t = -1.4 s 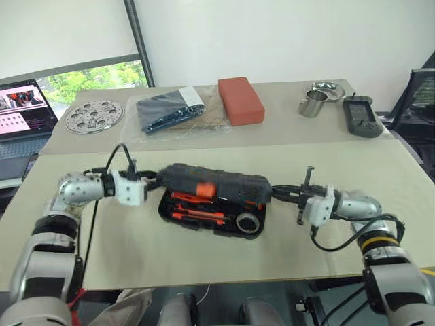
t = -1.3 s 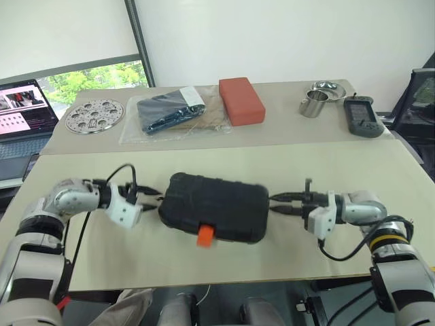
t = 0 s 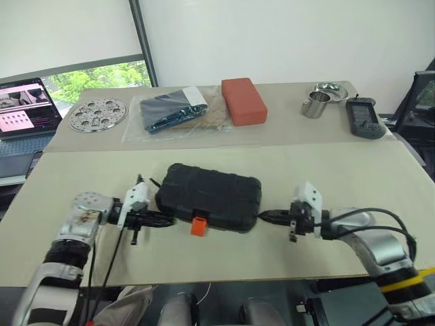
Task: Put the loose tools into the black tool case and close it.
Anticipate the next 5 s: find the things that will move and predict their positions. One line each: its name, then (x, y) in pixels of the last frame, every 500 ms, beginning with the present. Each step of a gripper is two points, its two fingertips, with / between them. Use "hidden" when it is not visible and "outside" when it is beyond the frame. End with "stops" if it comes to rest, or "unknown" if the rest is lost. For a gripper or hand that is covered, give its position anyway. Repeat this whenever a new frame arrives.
black tool case with orange latch: (209, 198) (212, 191) (210, 189) (220, 179) (226, 173) stops
left gripper: (175, 219)/(174, 223) (183, 222)/(182, 225) (160, 218)/(159, 220) (175, 198)/(174, 201) (183, 198)/(182, 201) (214, 175)/(214, 178) (221, 169)/(221, 172) (222, 168)/(222, 171) (223, 169)/(223, 172) (225, 170)/(225, 173) (226, 172)/(226, 174)
right gripper: (258, 215)/(258, 217) (261, 188)/(261, 190) (265, 219)/(265, 221) (253, 202)/(253, 205) (262, 199)/(262, 201) (242, 201)/(241, 203) (237, 196)/(236, 198) (236, 194)/(235, 196) (235, 192)/(235, 194) (235, 190)/(234, 192) (235, 187)/(234, 189)

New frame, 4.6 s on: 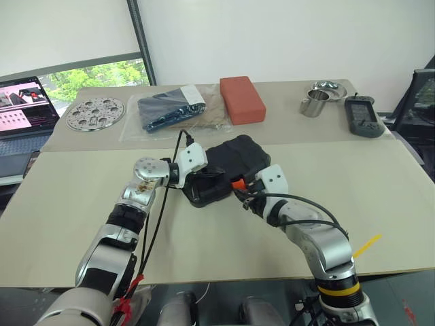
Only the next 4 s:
left gripper: (225, 170)/(225, 173) (226, 172)/(226, 175) (227, 173)/(227, 175) (228, 173)/(228, 176) (228, 174)/(228, 177) (227, 174)/(227, 177) (226, 175)/(226, 177) (225, 175)/(225, 177) (214, 168)/(213, 171)
right gripper: (234, 189)/(233, 191) (235, 187)/(234, 189) (239, 190)/(238, 192) (242, 188)/(241, 190) (243, 188)/(242, 190) (240, 188)/(240, 190) (239, 187)/(238, 189) (237, 186)/(236, 188) (251, 191)/(250, 193)

